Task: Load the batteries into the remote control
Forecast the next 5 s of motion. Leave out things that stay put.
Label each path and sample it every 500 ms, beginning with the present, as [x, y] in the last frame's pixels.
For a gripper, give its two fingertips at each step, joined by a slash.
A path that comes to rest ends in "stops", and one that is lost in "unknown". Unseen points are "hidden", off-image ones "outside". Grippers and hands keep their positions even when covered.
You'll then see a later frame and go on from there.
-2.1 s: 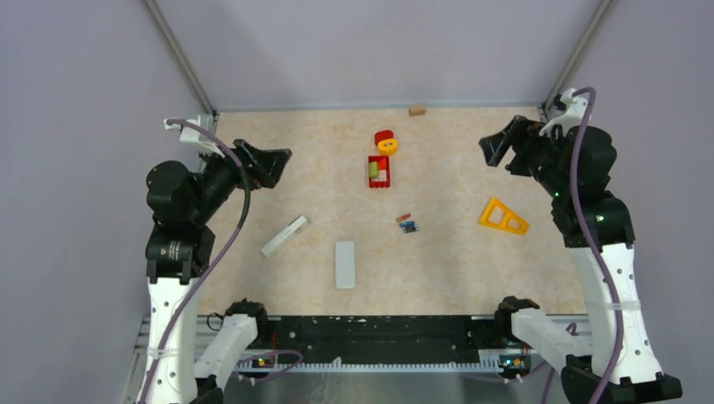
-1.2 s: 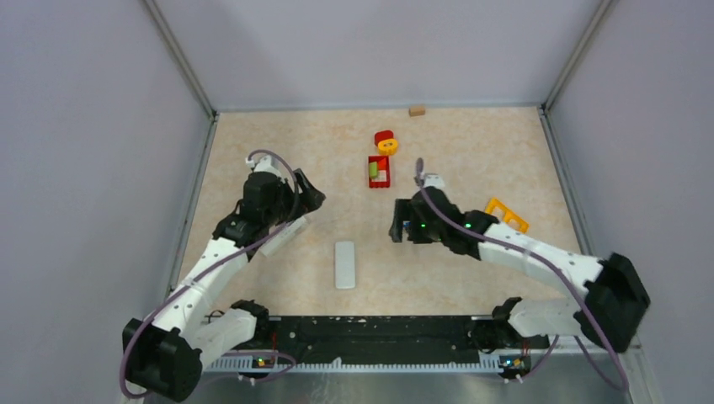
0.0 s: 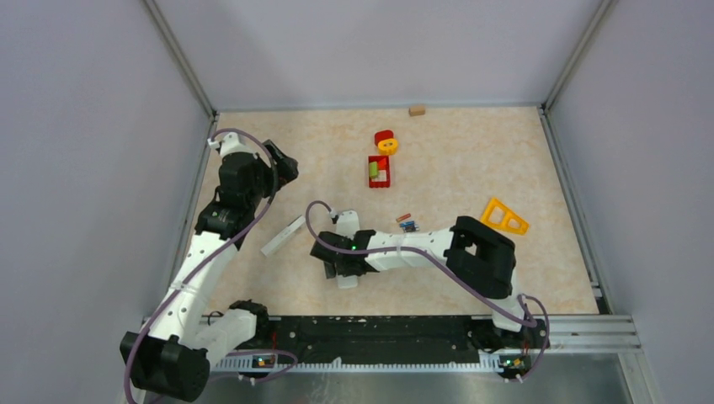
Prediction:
white remote control: [346, 264] [359, 259] [349, 225] [339, 192] [336, 190] [335, 180] [328, 166] [325, 164] [325, 162] stops
white battery cover: [347, 280] [362, 275] [354, 242] [346, 210] hidden [347, 198] [343, 183] [341, 181] [341, 179] [343, 176] [344, 174]
robot's left gripper: [267, 178]/[294, 161] [277, 187]/[304, 172] [318, 195]/[337, 186] [332, 191]/[343, 184] [337, 189]/[340, 187] [332, 174]/[334, 172] [329, 159]/[330, 157] [327, 158]/[327, 155] [328, 154]/[328, 151] stops
robot's right gripper: [335, 268]/[362, 262] [353, 262]/[370, 257] [351, 208]/[368, 202] [334, 203]/[350, 194] [328, 201]/[345, 190] [344, 191]/[367, 190] [343, 175]/[353, 186] [336, 171]/[338, 174] [339, 173]/[340, 173] [338, 166]/[345, 172] [342, 168]/[348, 178]

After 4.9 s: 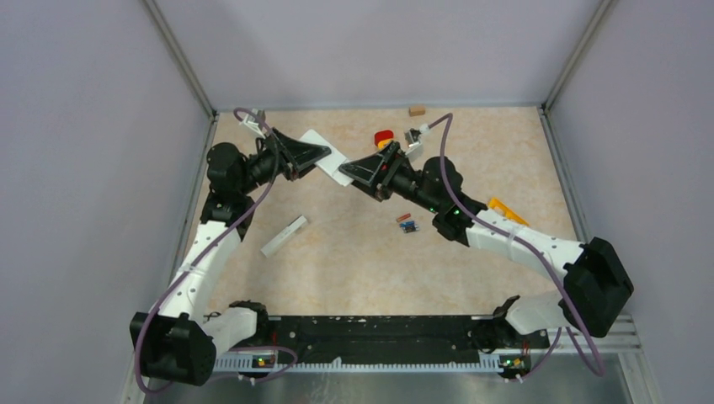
white remote control: [327, 157] [328, 156] [326, 157] [326, 164] [325, 167] [325, 171] [326, 174] [329, 177] [332, 180] [335, 182] [337, 186]
white battery cover: [344, 174] [345, 173] [344, 174] [343, 181] [341, 184] hidden hidden hidden hidden [453, 254] [453, 254]
robot's left gripper: [328, 150]/[328, 147] [326, 150]/[327, 147] [324, 151]/[325, 149] [325, 157]/[326, 155] [325, 162]/[326, 160] [323, 166]/[325, 165] [321, 170]/[323, 169] [330, 172]/[332, 171] [335, 174]/[337, 173] [337, 176]/[339, 176] [341, 181]/[342, 182]
robot's right gripper: [341, 167]/[348, 178] [344, 178]/[346, 182] [340, 180]/[341, 183] [340, 185]/[342, 188] [339, 189]/[340, 191] [338, 185]/[338, 186] [397, 186]/[398, 186] [437, 241]/[438, 241] [449, 251]/[456, 258] [435, 231]/[442, 237] [410, 208]/[420, 212]

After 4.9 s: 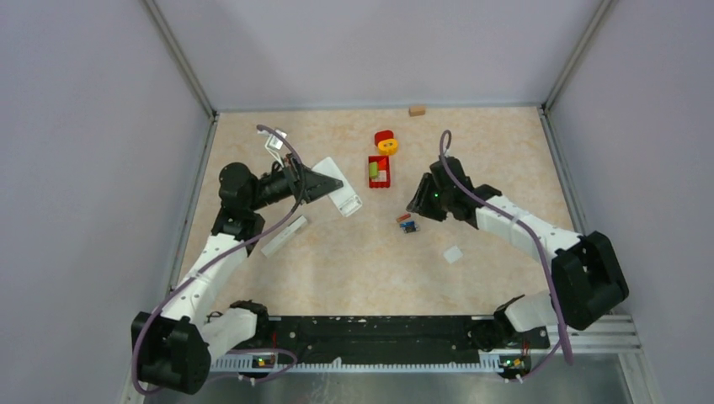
white remote control: [337, 186] [335, 186] [334, 187] [334, 186] [334, 185] [341, 170] [352, 158] [351, 155] stops
red-orange battery: [403, 218] [403, 218] [403, 218] [402, 215] [397, 198] [401, 171] [385, 164] [373, 161] [368, 160] stops
robot's left gripper: [341, 180]/[342, 181] [339, 180]/[340, 182] [338, 180]/[339, 182] [338, 180]/[339, 181] [337, 180]/[338, 181] [339, 162]/[340, 161] [353, 151]/[352, 148] [352, 147]/[350, 144] stops
robot's right gripper: [410, 208]/[420, 212] [407, 209]/[415, 213] [405, 212]/[409, 215] [401, 213]/[403, 214] [398, 200]/[399, 200] [408, 162]/[409, 162] [387, 158]/[387, 158] [377, 153]/[377, 154] stops

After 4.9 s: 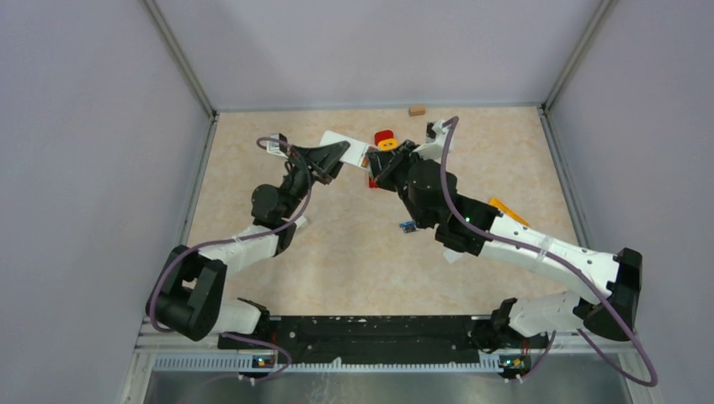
robot's right gripper: [372, 152]/[373, 152] [374, 149]/[374, 149] [370, 152]/[373, 153] [370, 153]/[376, 156] [378, 154]/[389, 159] [381, 149]/[399, 168] [361, 155]/[368, 180] [368, 140]/[368, 167] [368, 140]/[366, 164] stops

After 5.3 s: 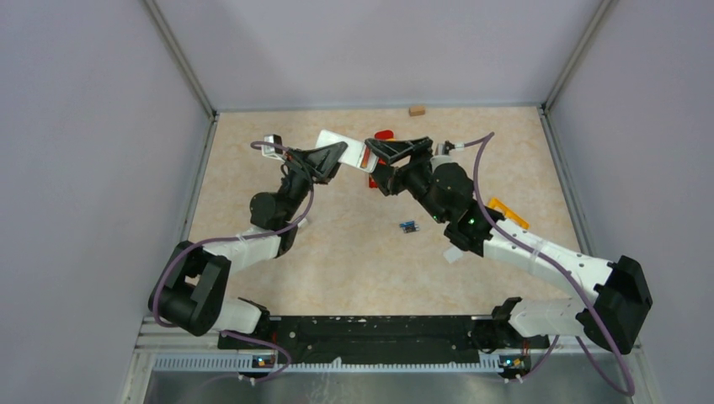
robot's left gripper: [346, 142]/[344, 141] [346, 142]/[344, 141] [346, 142]/[343, 141] [348, 141]/[345, 140] [350, 131]/[348, 129] [352, 131]/[351, 128] [352, 132]/[351, 129] [351, 146]/[350, 144] stops
robot's right gripper: [368, 140]/[366, 159] [368, 141]/[367, 155] [368, 143]/[367, 152] [369, 144]/[368, 152] [370, 136]/[370, 143] [368, 142]/[369, 147] [361, 156]/[369, 167] [363, 157]/[371, 170] [370, 159]/[377, 168] stops

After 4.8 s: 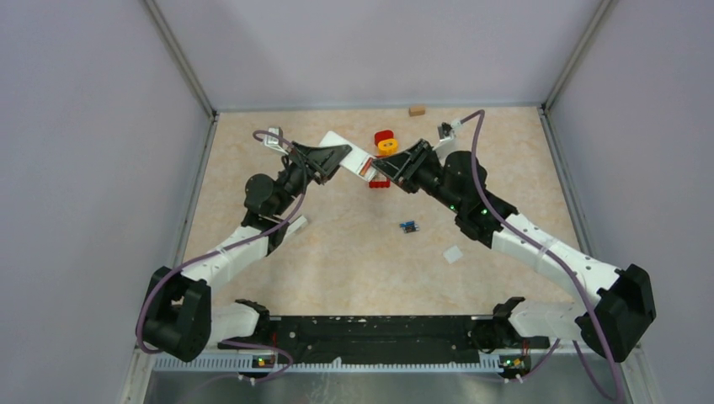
white remote control: [349, 156] [349, 156] [349, 156] [348, 156] [348, 156] [346, 153] [345, 160] [339, 176] [334, 184] stops
red-orange battery: [366, 166] [366, 166] [366, 166] [365, 167] [365, 167] [363, 164] [360, 173] [353, 190] [346, 198] stops
robot's left gripper: [350, 147]/[349, 145] [350, 148]/[350, 145] [350, 147]/[349, 145] [350, 147]/[349, 145] [350, 147]/[350, 146] [348, 143]/[347, 142] [350, 150]/[349, 149] [341, 168]/[342, 167] [335, 176]/[337, 175] stops
robot's right gripper: [373, 161]/[377, 164] [373, 164]/[378, 169] [373, 160]/[380, 167] [370, 162]/[377, 168] [371, 162]/[375, 165] [369, 158]/[371, 160] [378, 165]/[392, 173] [402, 197]/[417, 202] [403, 228]/[412, 231] [395, 221]/[403, 225] [393, 222]/[402, 227]

